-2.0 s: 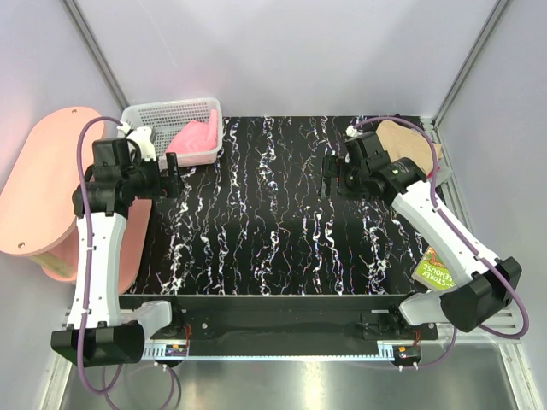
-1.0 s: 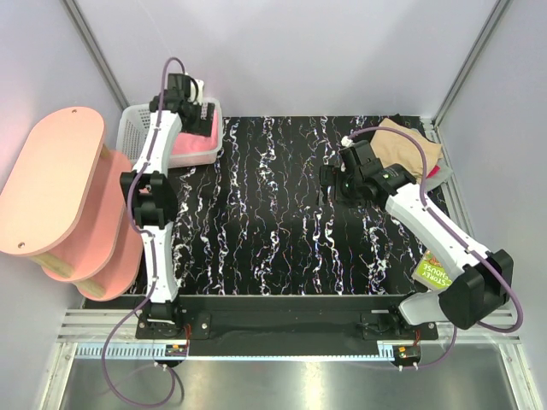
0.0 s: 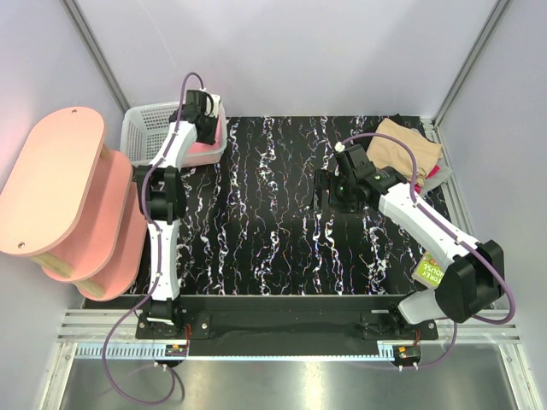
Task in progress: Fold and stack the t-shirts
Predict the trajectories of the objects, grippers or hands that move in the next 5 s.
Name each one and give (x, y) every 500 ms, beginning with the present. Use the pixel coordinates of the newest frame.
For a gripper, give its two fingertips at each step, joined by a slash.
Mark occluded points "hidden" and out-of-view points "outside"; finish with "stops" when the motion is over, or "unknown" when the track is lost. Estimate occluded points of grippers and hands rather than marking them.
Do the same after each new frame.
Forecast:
pink t-shirt: (197, 139) (194, 133) (200, 80) (282, 189) (271, 234) stops
robot's left gripper: (207, 142)/(212, 143) (194, 130)/(194, 130) (208, 63)/(208, 63) (259, 157)/(259, 157) (217, 237)/(231, 245) (212, 209)/(235, 222) stops
robot's right gripper: (311, 208)/(338, 210) (307, 212)/(330, 213) (305, 214)/(327, 213) (325, 202)/(349, 204) (323, 228)/(350, 230) (318, 231)/(342, 233) (321, 211)/(341, 219) (308, 211)/(324, 220) (311, 206)/(326, 214) (311, 205)/(325, 213) (313, 210)/(319, 213)

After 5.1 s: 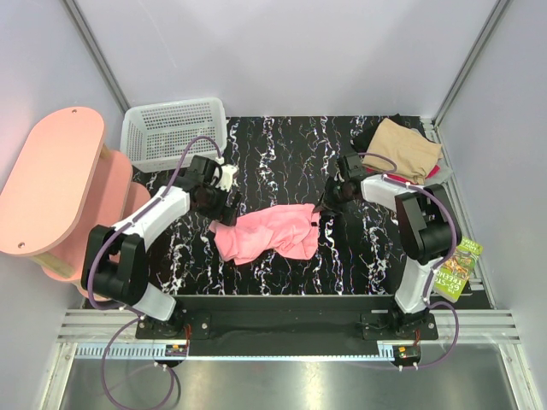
pink t-shirt: (269, 232) (271, 221) (281, 211) (295, 209) (299, 196) (245, 209) (260, 239) (293, 240) stops
robot's left gripper: (212, 213)/(235, 223) (211, 216)/(234, 225) (205, 193)/(230, 200) (242, 205)/(263, 218) (249, 211)/(270, 223) (186, 186)/(211, 187) (181, 191)/(206, 189) (238, 204)/(254, 222) (256, 263)/(260, 290) (257, 271)/(257, 302) (260, 279)/(259, 305)
robot's right gripper: (314, 211)/(317, 213) (312, 190)/(312, 190) (291, 170)/(291, 170) (309, 149)/(309, 149) (316, 139)/(316, 139) (225, 172)/(225, 172) (292, 144)/(292, 144) (331, 149)/(331, 149) (344, 151)/(344, 151) (337, 152)/(337, 152) (337, 155)/(337, 155)

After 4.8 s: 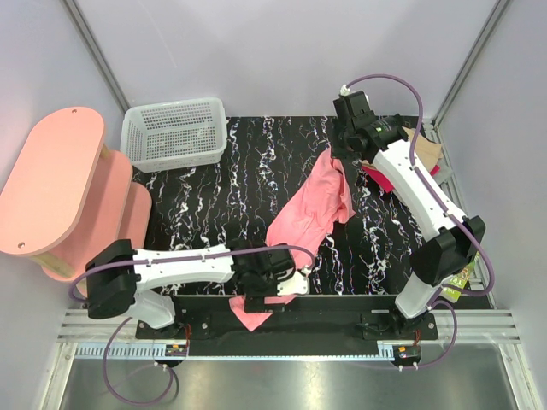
pink t-shirt: (297, 237) (289, 240) (280, 240) (277, 239) stops
robot's left gripper: (260, 278)/(258, 309) (256, 277)/(256, 277) (214, 230)/(214, 230) (197, 208)/(210, 233) (222, 209)/(233, 238) (211, 237)/(220, 263) (213, 237)/(221, 257) (210, 248)/(215, 260) (209, 249)/(211, 255) (208, 240)/(214, 254) (208, 245)/(211, 251)
robot's right gripper: (338, 154)/(338, 154) (337, 159)/(337, 159) (343, 160)/(343, 160) (346, 159)/(346, 159) (346, 160)/(346, 160) (345, 163)/(345, 163) (345, 166)/(345, 166) stops

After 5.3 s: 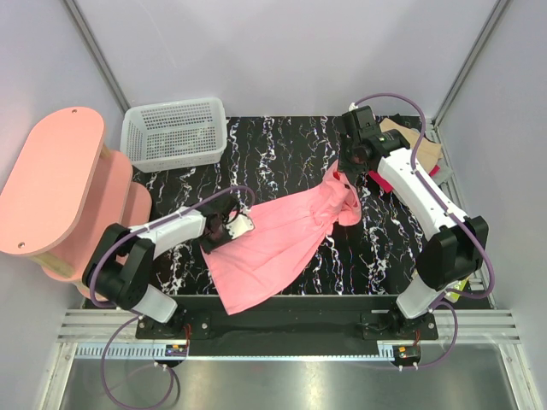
pink t-shirt: (274, 239) (273, 239) (272, 238) (263, 234) (263, 230) (266, 229) (265, 231) (265, 231) (265, 231) (264, 226) (260, 214)
robot's left gripper: (207, 246)/(209, 249) (205, 234)/(205, 234) (202, 230)/(202, 230) (178, 197)/(178, 197) (174, 184)/(174, 184) (176, 197)/(176, 197) (177, 203)/(177, 203) (178, 203)/(178, 203) (178, 203)/(178, 203) (178, 204)/(178, 204) (165, 172)/(165, 172)
robot's right gripper: (344, 170)/(344, 170) (344, 171)/(344, 171) (344, 173)/(344, 173) (351, 181)/(351, 181) (349, 179)/(349, 179) (359, 151)/(382, 158) (349, 183)/(365, 191) (339, 194)/(354, 202) (342, 202)/(350, 206) (347, 202)/(347, 202) (366, 147)/(366, 147)

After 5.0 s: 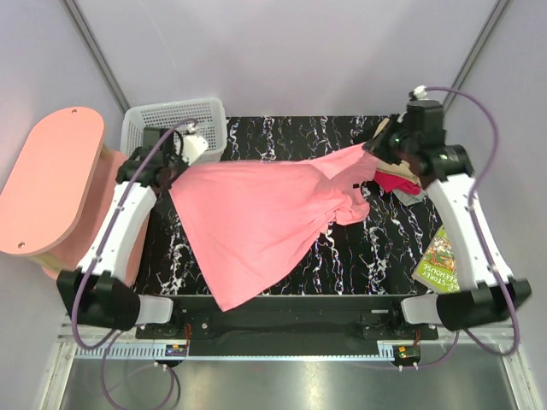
pink t-shirt: (261, 215) (271, 223) (294, 260) (272, 260) (269, 248) (270, 230) (270, 212) (270, 214) (269, 220) (268, 226) (268, 226)
robot's left gripper: (165, 172)/(165, 172) (95, 145)/(95, 145) (50, 178)/(50, 178) (150, 182)/(150, 182) (171, 177)/(171, 177) (171, 152)/(171, 152) (166, 154)/(166, 154) (165, 158)/(165, 158) (163, 167)/(163, 167) (164, 180)/(164, 180) (153, 162)/(170, 184)
robot's right gripper: (366, 147)/(366, 147) (421, 158)/(421, 158) (521, 231)/(521, 231) (387, 159)/(387, 159) (360, 165)/(360, 165) (357, 133)/(357, 133) (353, 146)/(353, 146) (356, 162)/(356, 162) (356, 184)/(356, 184) (352, 200)/(352, 200) (336, 198)/(357, 204)

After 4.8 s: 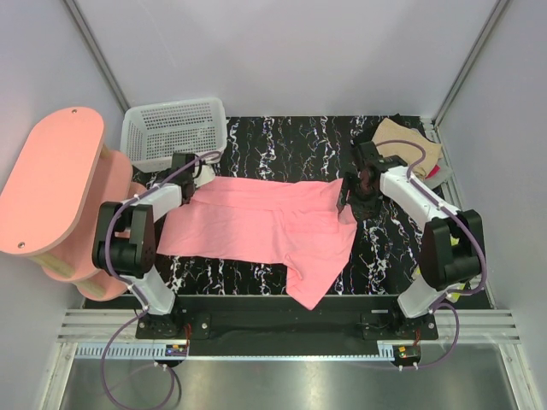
robot's left gripper: (160, 180)/(166, 191) (166, 148)/(185, 168) (185, 170)/(201, 189) (180, 163)/(196, 180) (175, 180)/(191, 196) (169, 187)/(186, 201) (178, 186)/(196, 203) (179, 205)/(193, 223) (175, 206)/(188, 224) (168, 207)/(181, 224) (169, 208)/(184, 225)
robot's right gripper: (340, 211)/(361, 218) (328, 168)/(346, 174) (332, 185)/(346, 190) (346, 190)/(359, 196) (358, 180)/(370, 186) (334, 189)/(348, 196) (331, 211)/(346, 216) (344, 221)/(358, 227) (351, 223)/(364, 229) (354, 223)/(367, 229) (338, 177)/(349, 185)

